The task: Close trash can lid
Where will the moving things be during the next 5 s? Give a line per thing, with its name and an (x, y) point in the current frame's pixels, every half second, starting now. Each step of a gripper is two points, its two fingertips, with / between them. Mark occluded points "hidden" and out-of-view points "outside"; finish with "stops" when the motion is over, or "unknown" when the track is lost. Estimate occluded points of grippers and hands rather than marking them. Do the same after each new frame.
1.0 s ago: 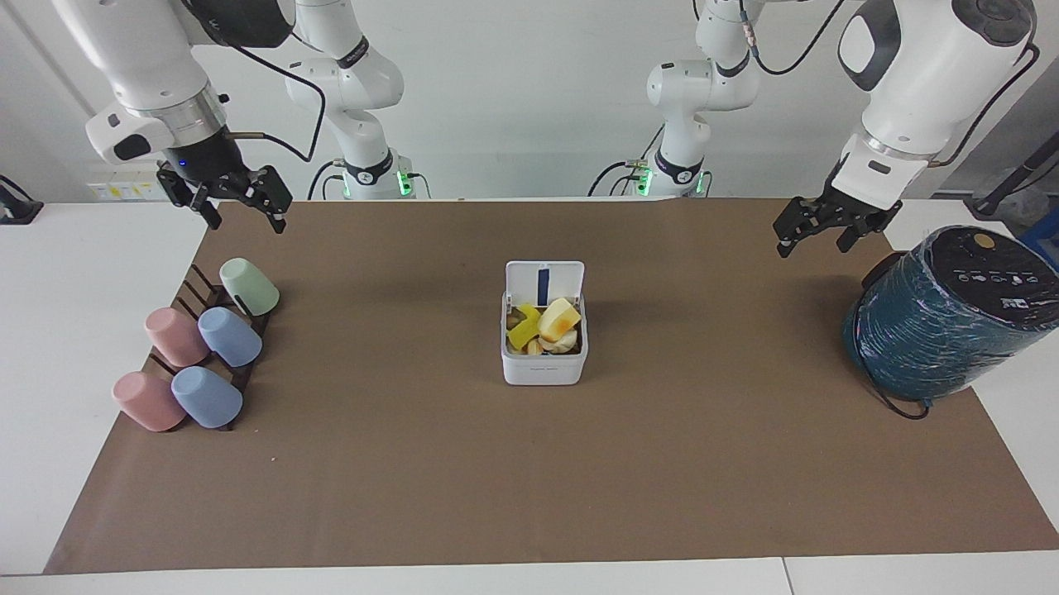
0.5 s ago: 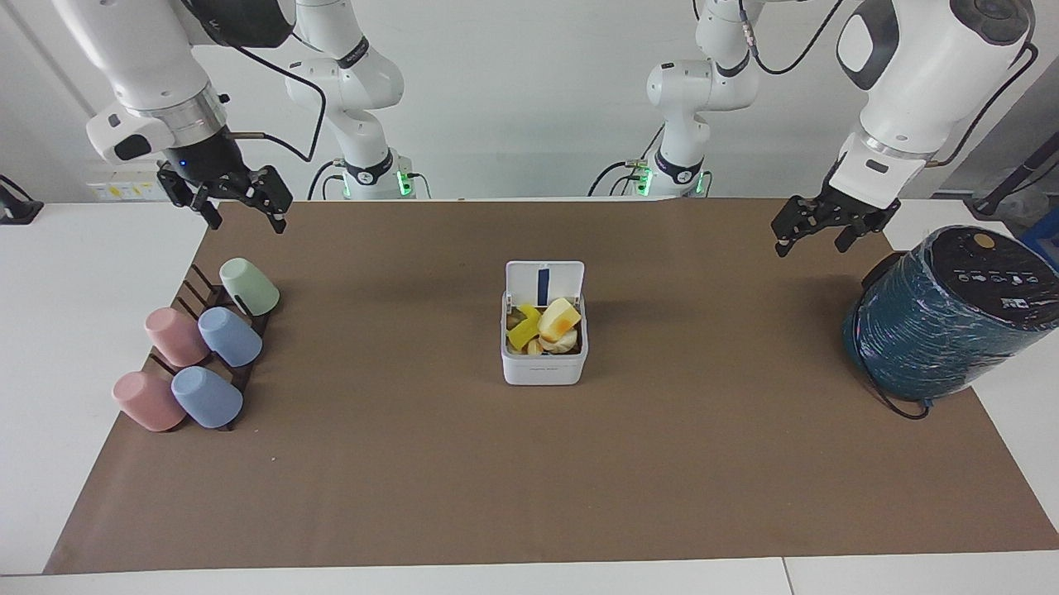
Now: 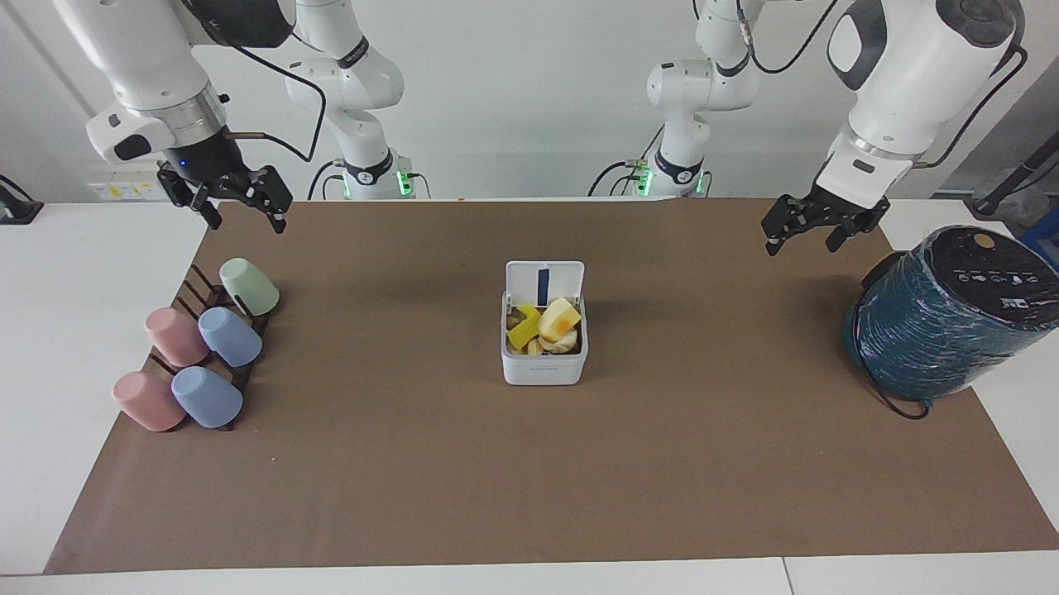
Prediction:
white trash can lid: (544, 284) (544, 284) (544, 284) (544, 284) (544, 286) (544, 295) (543, 304) (543, 310) (543, 318) stops
robot's left gripper: (709, 250)/(760, 246) (637, 245)/(647, 244) (582, 235)/(583, 235) (548, 250)/(549, 250) (540, 272)/(541, 272) (549, 296)/(549, 296) (546, 309)/(547, 309) (543, 324)/(543, 324) (546, 331)/(547, 331) stops

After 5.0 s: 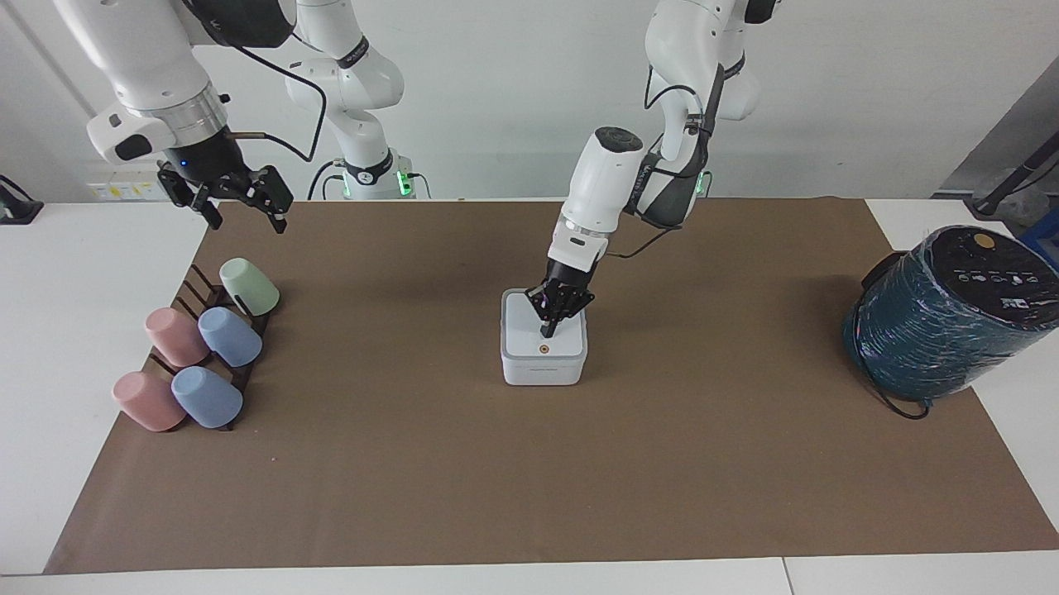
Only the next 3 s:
robot's left gripper: (545, 335)/(545, 335) (553, 328)/(553, 328) (626, 307)/(626, 307) (751, 261)/(753, 261) (776, 241)/(789, 241) (781, 231)/(805, 230) (769, 224)/(825, 223)

